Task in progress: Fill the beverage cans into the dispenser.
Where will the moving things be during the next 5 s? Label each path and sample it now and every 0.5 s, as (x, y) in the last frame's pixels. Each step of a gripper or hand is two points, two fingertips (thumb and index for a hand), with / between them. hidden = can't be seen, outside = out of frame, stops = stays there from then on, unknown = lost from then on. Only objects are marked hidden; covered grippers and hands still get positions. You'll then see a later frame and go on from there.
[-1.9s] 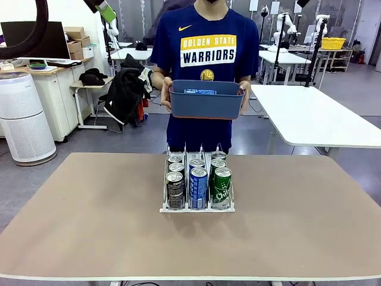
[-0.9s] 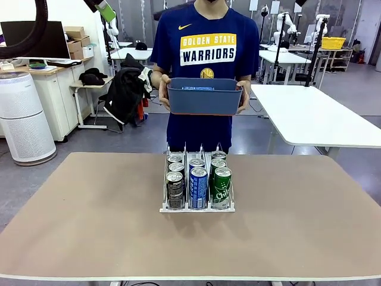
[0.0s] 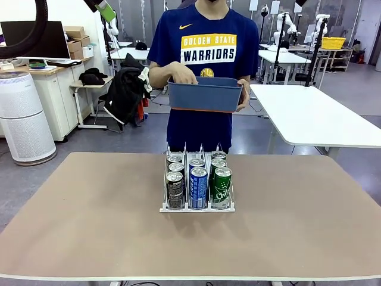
blue Pocari Sweat can: hidden (199, 81) (185, 48) (162, 39) (129, 52) (129, 55) (133, 57) (134, 60) (133, 61) (131, 62) (130, 63)
blue-grey plastic bin: (205, 95) (203, 95) (202, 92) (201, 91) (190, 92) (191, 95) (198, 95) (202, 98) (204, 100) stops
hand on the left: (190, 85)/(197, 87) (192, 77)/(200, 85) (182, 51)/(187, 61) (173, 45)/(159, 44) (146, 55)/(126, 60) (146, 58)/(124, 63) (150, 60)/(127, 64) (151, 62)/(128, 68) (150, 63)/(127, 69) stops
hand on the right: (238, 82)/(239, 105) (237, 83)/(238, 106) (236, 82)/(236, 105) (234, 81)/(235, 104) (223, 82)/(224, 105) (225, 84)/(226, 107) (231, 85)/(233, 108) (236, 87)/(238, 110) stops
robot's left gripper: (113, 22)/(101, 13) (113, 22)/(101, 13) (113, 22)/(101, 13) (113, 22)/(101, 13) (113, 22)/(101, 13) (113, 22)/(101, 13) (113, 22)/(101, 13) (110, 26)/(99, 17) (108, 33)/(101, 22) (115, 41)/(107, 29) (120, 49)/(110, 37)

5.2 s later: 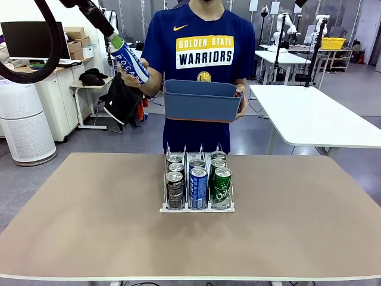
hand on the left: (148, 64)/(124, 71) (147, 63)/(123, 71) (145, 62)/(122, 70) (143, 61)/(121, 70) (142, 63)/(120, 71) stops
robot's left gripper: (120, 47)/(110, 35) (122, 49)/(112, 38) (124, 55)/(112, 44) (126, 58)/(113, 49) (127, 60)/(114, 51) (126, 61)/(122, 59) (126, 62)/(119, 56) stops

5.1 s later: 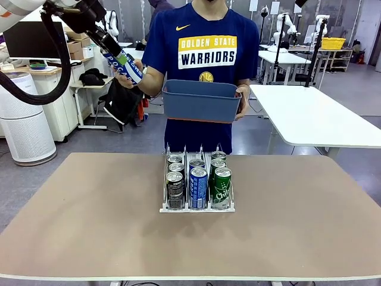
blue Pocari Sweat can: (123, 63) (123, 63) (123, 63) (123, 64) (136, 77) (146, 106) (149, 112) (163, 121) (193, 141) (210, 163) (200, 161)
blue-grey plastic bin: (202, 101) (187, 101) (190, 101) (202, 99) stops
hand on the left: (140, 63)/(118, 73) (141, 56)/(103, 74) (138, 57)/(104, 80) (163, 82)/(164, 104) stops
hand on the right: (236, 90)/(238, 113) (221, 91)/(222, 115) (224, 90)/(225, 113) (236, 87)/(237, 110) (236, 88)/(238, 110) (237, 89)/(240, 111) (237, 88)/(238, 110) stops
robot's left gripper: (125, 63)/(118, 57) (125, 63)/(118, 57) (125, 63)/(118, 57) (126, 64)/(118, 58) (140, 74)/(130, 69) (154, 105)/(142, 102) (154, 107)/(142, 104) (169, 114)/(153, 112) (203, 131)/(184, 129) (220, 158)/(201, 156) (212, 156)/(191, 155)

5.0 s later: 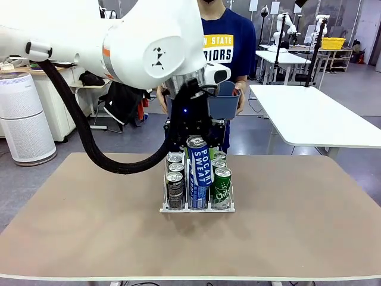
blue Pocari Sweat can: (200, 161) (207, 178) (206, 184) (205, 185) (202, 186) (199, 185) (196, 181) (195, 181) (196, 186) (197, 189) (197, 189)
robot's left gripper: (212, 156)/(191, 155) (218, 173)/(197, 172) (216, 179)/(197, 176) (217, 182)/(198, 179) (211, 182)/(193, 178) (209, 182)/(192, 179) (205, 174)/(189, 173) (203, 174)/(187, 173) (204, 179)/(189, 178) (205, 183)/(189, 182) (207, 182)/(187, 182)

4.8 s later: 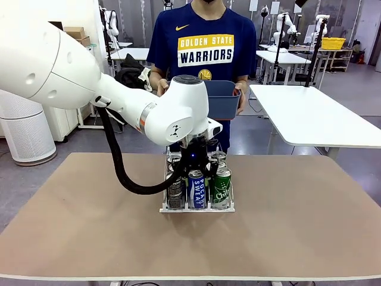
robot's left gripper: (205, 183)/(189, 183) (209, 179)/(186, 178) (211, 166)/(183, 166) (211, 168)/(183, 167) (213, 167)/(185, 167) (207, 153)/(179, 152) (174, 139)/(149, 136) (140, 94)/(119, 88) (135, 68)/(113, 61) (142, 66)/(120, 60) (141, 47)/(118, 44)

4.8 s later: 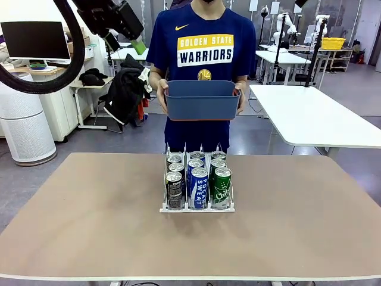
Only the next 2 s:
robot's left gripper: (142, 54)/(120, 51) (138, 36)/(116, 31) (132, 34)/(112, 28) stops

